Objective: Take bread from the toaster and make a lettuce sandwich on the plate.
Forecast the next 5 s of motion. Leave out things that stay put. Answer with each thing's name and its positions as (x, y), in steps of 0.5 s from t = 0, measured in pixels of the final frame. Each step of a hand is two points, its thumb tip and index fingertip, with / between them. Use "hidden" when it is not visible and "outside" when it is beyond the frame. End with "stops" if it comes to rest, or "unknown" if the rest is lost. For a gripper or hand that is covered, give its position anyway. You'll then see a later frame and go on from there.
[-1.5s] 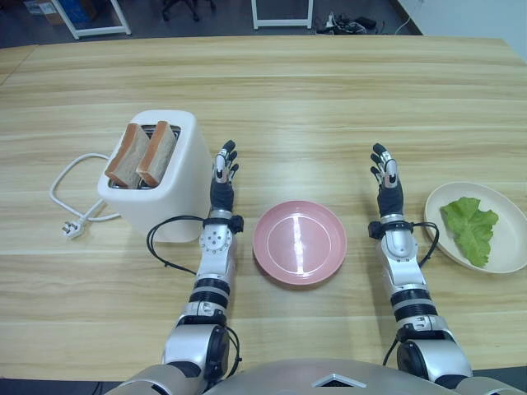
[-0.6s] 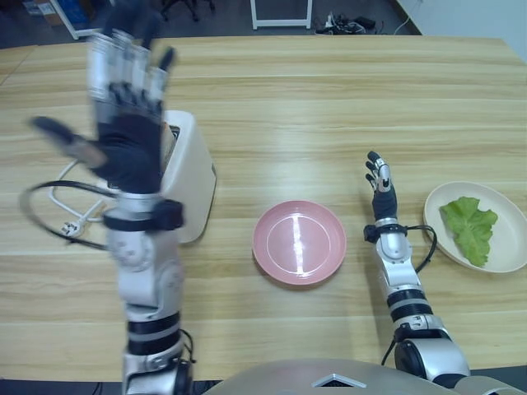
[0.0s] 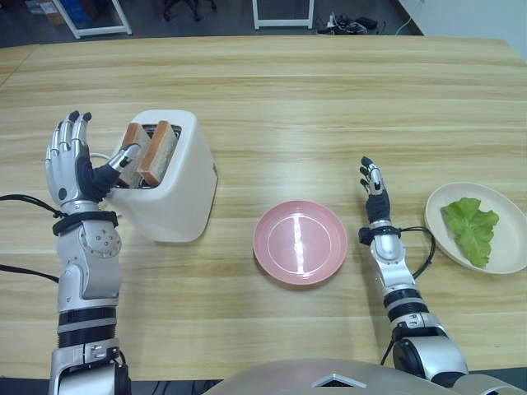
white bread slice: (129, 157) (130, 157) (130, 157) (125, 125) (174, 138) (301, 221) (306, 233) (301, 240) stops
green lettuce leaf: (470, 228) (470, 228) (470, 228) (470, 228) (470, 228) (470, 228) (470, 228) (470, 228) (470, 228) (467, 226) (454, 218)
left robot hand: (137, 146)/(88, 114) (130, 160)/(100, 137) (124, 173)/(112, 160) (69, 117)/(66, 99) (110, 115)/(108, 98) (291, 193)/(283, 186) (288, 205)/(272, 192) (254, 192)/(240, 143) (235, 198)/(230, 174) (236, 201)/(231, 178) (237, 203)/(231, 180)
right robot hand: (375, 170)/(365, 157) (378, 170)/(366, 156) (380, 169)/(368, 156) (377, 171)/(366, 159) (375, 172)/(365, 161) (375, 173)/(364, 161) (376, 171)/(366, 158) (406, 165)/(404, 148) (492, 184)/(516, 168) (457, 234)/(474, 214) (442, 225)/(454, 207)

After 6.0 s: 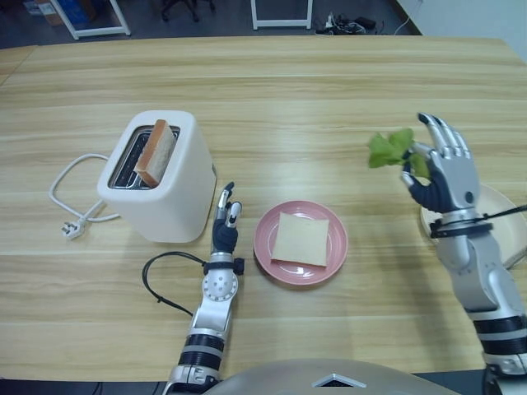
white bread slice: (157, 154) (157, 154) (157, 154) (157, 154) (157, 154) (157, 154) (157, 153) (144, 106) (183, 107) (262, 163) (317, 210)
green lettuce leaf: (401, 153) (321, 215) (304, 230) (303, 232) stops
left robot hand: (239, 203)/(232, 183) (241, 202)/(235, 181) (242, 202)/(236, 182) (242, 204)/(237, 184) (243, 205)/(237, 186) (210, 175)/(157, 85) (171, 169)/(143, 135) (132, 127)/(106, 111) (165, 118)/(140, 103) (245, 149)/(231, 138) (305, 185)/(295, 174)
right robot hand: (406, 165)/(408, 151) (330, 222)/(329, 210) (311, 237)/(309, 227) (305, 247)/(305, 221) (299, 259)/(301, 211) (451, 153)/(417, 123) (444, 157)/(412, 131) (438, 160)/(407, 138) (435, 163)/(406, 142) (433, 164)/(407, 145) (431, 166)/(405, 149)

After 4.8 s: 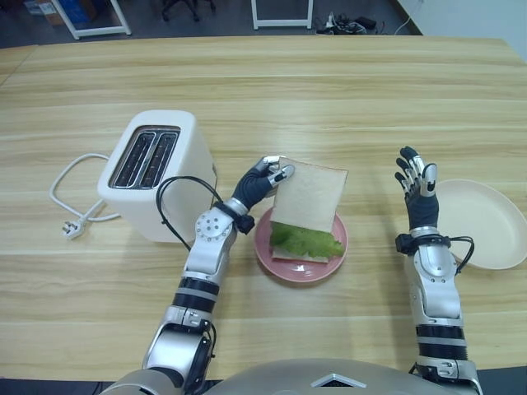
white bread slice: (301, 238) (301, 238) (303, 241) (303, 241) (298, 240) (318, 236) (330, 235) (328, 233) (319, 197) (317, 184) (317, 184)
white bread slice: (309, 196) (311, 219) (307, 227) (306, 229) (300, 231) (318, 227) (331, 223) (332, 221) (323, 186) (321, 173) (321, 173)
green lettuce leaf: (303, 235) (302, 235) (303, 239) (303, 238) (298, 238) (317, 233) (328, 231) (327, 229) (319, 193) (317, 179) (317, 179)
pink plate: (301, 240) (301, 240) (303, 244) (303, 245) (299, 242) (318, 239) (329, 237) (328, 235) (319, 199) (317, 186) (317, 186)
left robot hand: (293, 168)/(285, 159) (301, 196)/(291, 186) (293, 205)/(285, 196) (289, 209)/(280, 200) (283, 214)/(274, 203) (262, 200)/(246, 169) (257, 229)/(252, 207) (274, 269)/(278, 256) (291, 246)/(293, 230) (283, 172)/(273, 146) (208, 142)/(217, 128)
right robot hand: (432, 165)/(407, 147) (426, 168)/(402, 151) (409, 175)/(396, 151) (325, 271)/(317, 218) (299, 291)/(291, 238) (318, 281)/(311, 232) (377, 259)/(374, 234) (376, 272)/(372, 260) (333, 249)/(331, 235) (385, 193)/(390, 143) (417, 153)/(406, 133)

